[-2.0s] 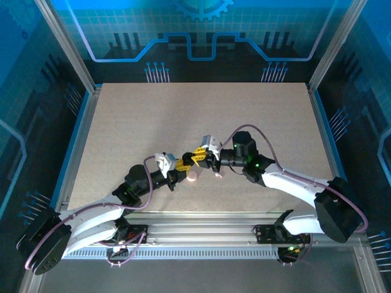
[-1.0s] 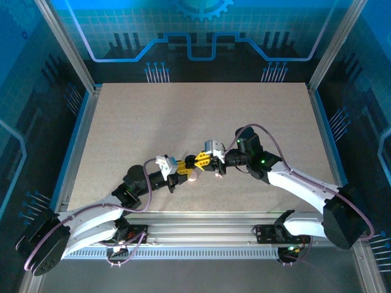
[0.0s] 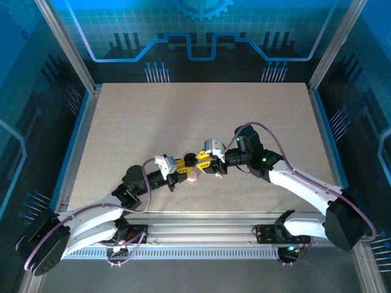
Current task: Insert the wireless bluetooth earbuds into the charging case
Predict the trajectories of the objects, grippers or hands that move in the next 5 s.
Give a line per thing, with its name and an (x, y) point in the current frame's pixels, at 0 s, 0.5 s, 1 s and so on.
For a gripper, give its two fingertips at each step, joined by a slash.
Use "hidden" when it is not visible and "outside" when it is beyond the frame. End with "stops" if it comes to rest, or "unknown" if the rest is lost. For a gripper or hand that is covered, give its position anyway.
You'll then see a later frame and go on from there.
black round charging case: (190, 159) (190, 158) (190, 157) (190, 157) (190, 158) (191, 159) (192, 161) (194, 163) (194, 164) (194, 164) (198, 161)
robot's right gripper: (198, 166)/(198, 159) (198, 164)/(199, 155) (199, 165)/(201, 151) (196, 163)/(199, 150) (197, 159)/(201, 147) (202, 160)/(204, 147) (196, 163)/(196, 150) (199, 169)/(198, 158) (206, 169)/(205, 158) (200, 165)/(199, 156) (198, 163)/(197, 161)

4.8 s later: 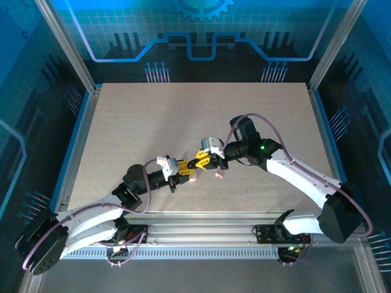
black round charging case: (194, 164) (204, 157) (217, 157) (232, 158) (246, 159) (249, 159) hidden hidden hidden hidden hidden
robot's left gripper: (193, 166)/(194, 169) (186, 154)/(196, 170) (177, 145)/(189, 155) (178, 161)/(189, 164) (177, 165)/(189, 168) (167, 161)/(180, 162) (142, 166)/(154, 161) (138, 170)/(149, 164) (138, 170)/(149, 163) (139, 170)/(149, 163) (142, 162)/(150, 159)
robot's right gripper: (197, 164)/(196, 160) (203, 161)/(203, 159) (233, 145)/(234, 144) (248, 156)/(249, 155) (250, 156)/(255, 155) (251, 143)/(260, 142) (209, 162)/(221, 157) (185, 176)/(197, 169) (187, 180)/(199, 173) (189, 179)/(198, 174) (183, 160)/(193, 158)

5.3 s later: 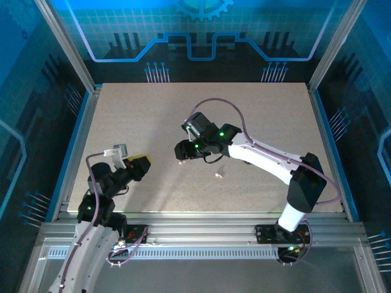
robot's left gripper: (144, 156)/(149, 156) (151, 151)/(157, 154) (166, 154)/(173, 162) (165, 152)/(174, 162) (162, 150)/(170, 158) (163, 151)/(168, 155) (164, 153)/(167, 156) (172, 159)/(174, 162) (174, 161)/(176, 165) stops
robot's right gripper: (179, 154)/(189, 153) (176, 144)/(186, 143) (175, 143)/(184, 143) (167, 150)/(175, 150) (162, 153)/(170, 153) (161, 153)/(169, 154) (166, 154)/(176, 152) (190, 162)/(196, 147) (190, 168)/(191, 152) (183, 166)/(181, 155) (182, 162)/(181, 160)

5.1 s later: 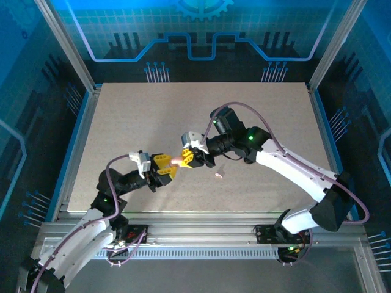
pink round charging case: (177, 161) (197, 162) (197, 167) (189, 170) (186, 170) (186, 170) (181, 167) (169, 159) (156, 152) (144, 149) (136, 152)
robot's left gripper: (173, 159)/(177, 167) (177, 161)/(182, 170) (184, 166)/(188, 178) (185, 167)/(189, 179) (186, 168)/(189, 178) (186, 171)/(188, 175) (186, 171)/(188, 175) (186, 170)/(188, 174) (175, 159)/(178, 162) (144, 152)/(148, 153) (135, 155)/(139, 155)
robot's right gripper: (183, 162)/(182, 160) (203, 161)/(203, 159) (203, 166)/(203, 164) (193, 171)/(192, 168) (191, 171)/(190, 169) (192, 170)/(191, 168) (191, 173)/(189, 164) (194, 160)/(194, 151) (194, 151)/(196, 143) (187, 158)/(187, 151) (182, 163)/(181, 157)

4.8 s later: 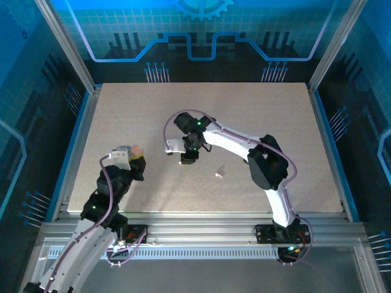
pink round charging case: (136, 151) (135, 152) (134, 153) (134, 153) (141, 151) (162, 147) (172, 145) (174, 144) stops
robot's left gripper: (138, 154)/(141, 154) (134, 155)/(138, 155) (134, 155)/(138, 155) (134, 155)/(138, 155) (142, 153)/(146, 154) (163, 149)/(166, 150) (177, 146)/(179, 148) (178, 145)/(180, 148) (176, 143)/(178, 146) stops
robot's right gripper: (184, 162)/(183, 155) (181, 165)/(180, 159) (181, 166)/(180, 161) (181, 163)/(180, 162) (184, 158)/(184, 157) (188, 145)/(188, 144) (188, 139)/(188, 138) (177, 136)/(177, 136) stops

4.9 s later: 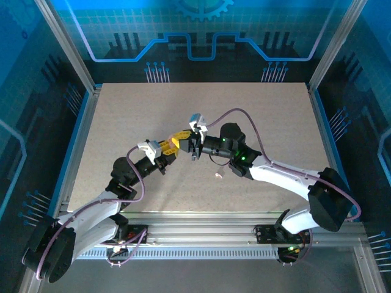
robot's right gripper: (174, 138)/(174, 138) (173, 138)/(173, 138) (174, 141)/(174, 141) (175, 143)/(176, 141) (175, 145)/(177, 141) (174, 146)/(178, 139) (181, 149)/(185, 139) (183, 153)/(186, 143) (179, 151)/(181, 142) (178, 152)/(178, 146) (175, 151)/(175, 145)

